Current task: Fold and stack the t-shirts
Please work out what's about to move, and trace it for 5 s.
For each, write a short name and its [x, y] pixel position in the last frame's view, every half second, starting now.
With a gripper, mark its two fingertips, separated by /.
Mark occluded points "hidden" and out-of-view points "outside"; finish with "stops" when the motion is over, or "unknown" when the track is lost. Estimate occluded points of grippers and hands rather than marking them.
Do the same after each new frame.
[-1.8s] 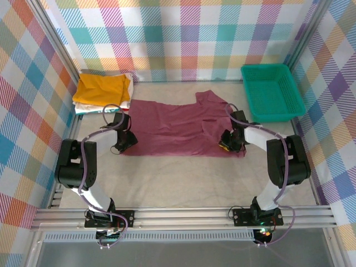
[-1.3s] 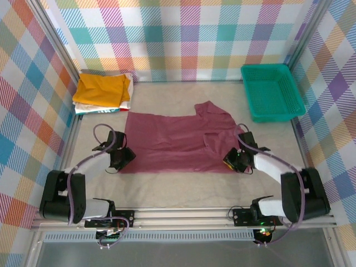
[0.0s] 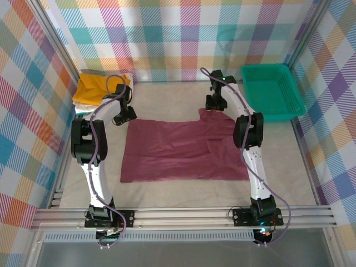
robot's left gripper: [122, 122]/[132, 118] [122, 122]/[132, 118] [122, 121]/[132, 118] [122, 117]/[132, 115] [128, 118]/[134, 117] [130, 118]/[130, 118] [125, 114]/[125, 113] [124, 118]/[124, 118] [122, 123]/[122, 123] [118, 126]/[118, 126] [116, 147]/[121, 146]
robot's right gripper: [209, 110]/[216, 110] [213, 113]/[215, 113] [216, 111]/[216, 111] [221, 101]/[221, 101] [221, 101]/[221, 101] [223, 97]/[223, 97] [227, 95]/[227, 95] [230, 99]/[230, 99] [234, 106]/[234, 106] [239, 114]/[239, 114] [243, 132]/[245, 132]

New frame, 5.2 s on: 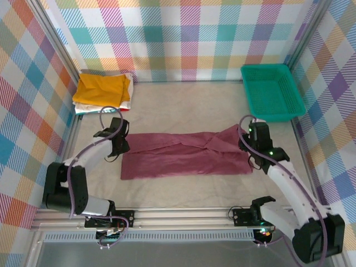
robot's left gripper: [113, 151]/[122, 148] [126, 140]/[135, 139] [125, 148]/[133, 146] [126, 149]/[131, 148] [126, 148]/[126, 148] [123, 144]/[123, 144] stops
robot's right gripper: [243, 137]/[250, 139] [222, 133]/[229, 134] [212, 137]/[220, 138] [212, 139]/[220, 140] [215, 139]/[218, 140] [217, 137]/[217, 137] [213, 135]/[219, 136] [211, 138]/[213, 139] [215, 134]/[216, 134] [215, 140]/[215, 140] [213, 159]/[214, 159]

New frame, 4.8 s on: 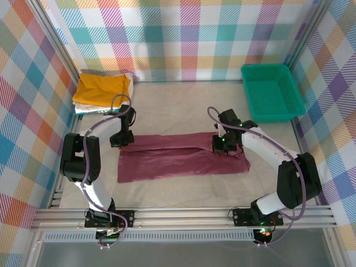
robot's right gripper: [214, 149]/[214, 149] [210, 158]/[218, 158] [227, 137]/[233, 140] [227, 136]/[233, 139] [229, 138]/[229, 138] [231, 144]/[234, 145] [234, 156]/[239, 159] [235, 157]/[235, 157] [236, 155]/[236, 155] [235, 166]/[241, 171] [211, 157]/[216, 157]

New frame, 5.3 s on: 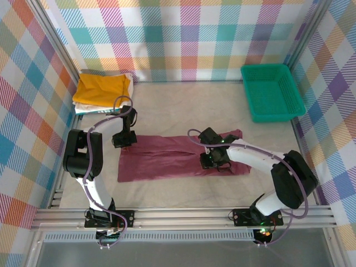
maroon t-shirt: [184, 157] [184, 157] [184, 157] [183, 157] [182, 156] [181, 153] [176, 148] [171, 142] [168, 141] [171, 139] [175, 137]
robot's left gripper: [125, 146]/[125, 146] [126, 146]/[126, 145] [126, 145]/[127, 145] [126, 145]/[126, 145] [119, 147]/[119, 146] [115, 148]/[115, 148] [108, 148]/[116, 145] [128, 146]/[134, 145] [130, 156]/[135, 154] [148, 157]/[153, 156] [157, 136]/[159, 136]
robot's right gripper: [205, 164]/[211, 163] [206, 164]/[206, 164] [202, 160]/[203, 160] [207, 149]/[214, 150] [218, 149]/[223, 150] [217, 145]/[221, 145] [205, 121]/[209, 122] [203, 115]/[209, 117] [198, 118]/[203, 120] [185, 101]/[190, 103] [187, 115]/[188, 115]

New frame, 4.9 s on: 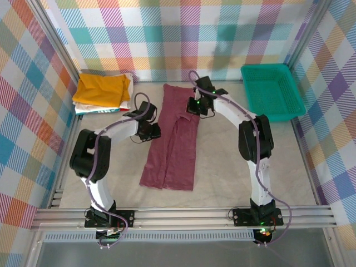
maroon t-shirt: [175, 137] [176, 134] [176, 132] [176, 130] [176, 130] [176, 130] [176, 130] [176, 130] [177, 132] [177, 136] [178, 139]
robot's left gripper: [155, 137]/[158, 136] [161, 136]/[164, 135] [162, 128]/[164, 127] [141, 146]/[149, 143] [144, 172]/[152, 170] [148, 173]/[154, 171] [153, 172]/[153, 172] [153, 171]/[153, 171] [153, 171]/[153, 171] [152, 165]/[152, 165] [152, 182]/[153, 182]
robot's right gripper: [189, 111]/[189, 111] [187, 113]/[187, 113] [184, 109]/[188, 110] [189, 138]/[196, 139] [192, 169]/[199, 171] [194, 170]/[201, 172] [194, 172]/[201, 175] [191, 174]/[198, 177] [195, 174]/[197, 175] [196, 169]/[196, 169] [200, 183]/[200, 183]

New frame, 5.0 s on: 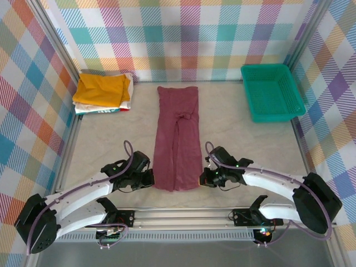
maroon t-shirt: [178, 139] [179, 135] [179, 127] [178, 123] [178, 120] stops
robot's left gripper: [152, 181]/[152, 181] [153, 175]/[153, 174] [153, 148]/[153, 148] [153, 132]/[153, 132] [154, 122]/[154, 122] [147, 117]/[155, 115] [160, 136]/[161, 136] [164, 124]/[165, 124] [158, 98]/[161, 98] [159, 129]/[162, 128] [156, 146]/[158, 146]
robot's right gripper: [200, 183]/[200, 183] [202, 177]/[202, 177] [201, 151]/[201, 151] [199, 135]/[199, 135] [197, 122]/[199, 123] [199, 114]/[204, 116] [190, 134]/[190, 134] [190, 125]/[190, 125] [194, 110]/[194, 110] [188, 121]/[188, 121] [189, 144]/[189, 144]

